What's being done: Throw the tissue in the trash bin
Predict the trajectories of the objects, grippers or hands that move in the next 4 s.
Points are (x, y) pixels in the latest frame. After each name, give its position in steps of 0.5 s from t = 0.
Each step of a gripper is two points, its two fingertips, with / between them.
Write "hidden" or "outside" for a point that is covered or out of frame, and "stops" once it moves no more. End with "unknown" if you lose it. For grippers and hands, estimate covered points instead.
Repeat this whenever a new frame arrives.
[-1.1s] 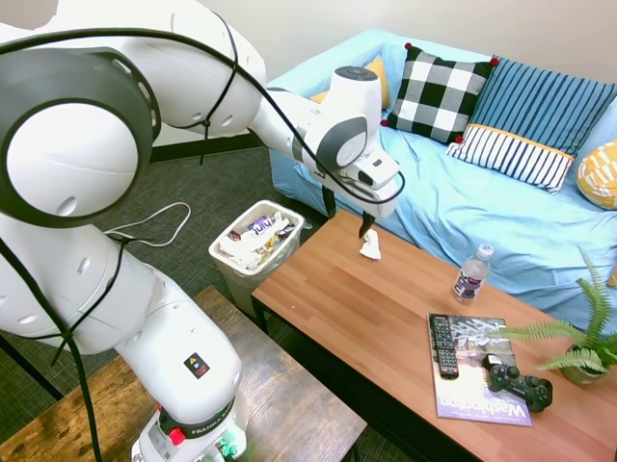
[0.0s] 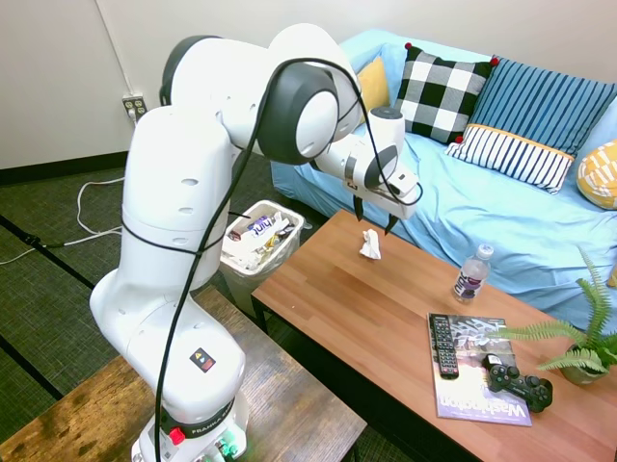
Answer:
crumpled white tissue: (370, 244) (370, 244) (370, 244) (370, 243) (370, 242) (314, 223) (268, 212) (255, 225) (249, 239)
gripper: (386, 231)/(362, 218) (385, 240)/(364, 229) (380, 247)/(359, 235) (379, 248)/(363, 239) (375, 242)/(368, 238) (331, 208)/(331, 208) (268, 210)/(268, 210) (260, 215)/(260, 215) (261, 215)/(252, 213)

